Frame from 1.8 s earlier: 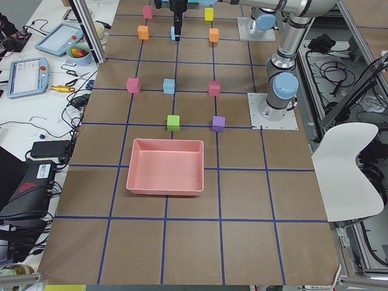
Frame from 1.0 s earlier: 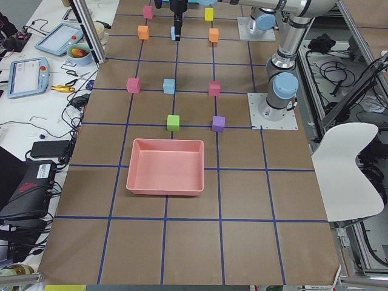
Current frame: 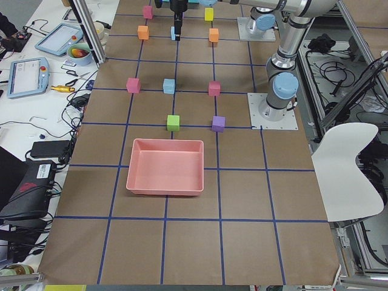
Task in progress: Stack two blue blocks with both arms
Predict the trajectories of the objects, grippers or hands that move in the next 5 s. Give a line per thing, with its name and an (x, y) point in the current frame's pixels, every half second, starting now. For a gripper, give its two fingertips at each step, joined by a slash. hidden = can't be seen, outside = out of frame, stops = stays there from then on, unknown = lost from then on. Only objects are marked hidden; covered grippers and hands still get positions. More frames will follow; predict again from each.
light blue block: (176, 33) (176, 33) (176, 33) (176, 33) (176, 35) (175, 39) (175, 44) (175, 52) (176, 58) stops
left gripper: outside (173, 28)/(174, 22) (173, 31)/(174, 25) (173, 35)/(173, 30) (173, 37)/(173, 32) (172, 41)/(173, 36) (172, 45)/(172, 40) (172, 54)/(173, 49) (172, 55)/(172, 49) (170, 45)/(170, 38) (167, 32)/(167, 25)
right gripper: (178, 41)/(178, 34) (178, 41)/(178, 34) (178, 41)/(178, 34) (178, 41)/(178, 34) (178, 42)/(178, 35) (178, 42)/(178, 35) (178, 42)/(178, 35) (178, 42)/(178, 35) (176, 47)/(176, 39) (171, 57)/(171, 50) (168, 70)/(168, 62)

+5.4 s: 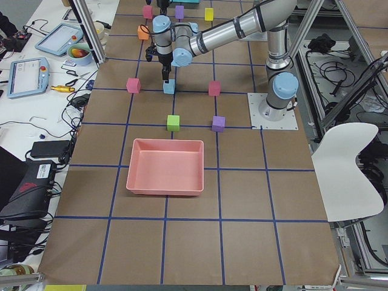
light blue block: (169, 86) (169, 86) (168, 78) (167, 69) (168, 54) (172, 50) (174, 49) stops
right gripper: (166, 83)/(167, 75) (168, 90)/(168, 82) (167, 81)/(167, 74) (166, 70)/(166, 64) (168, 56)/(168, 50) (171, 51)/(171, 45) (173, 50)/(173, 44) (173, 50)/(173, 44) (172, 50)/(172, 44) (170, 47)/(170, 40) (167, 42)/(167, 35)

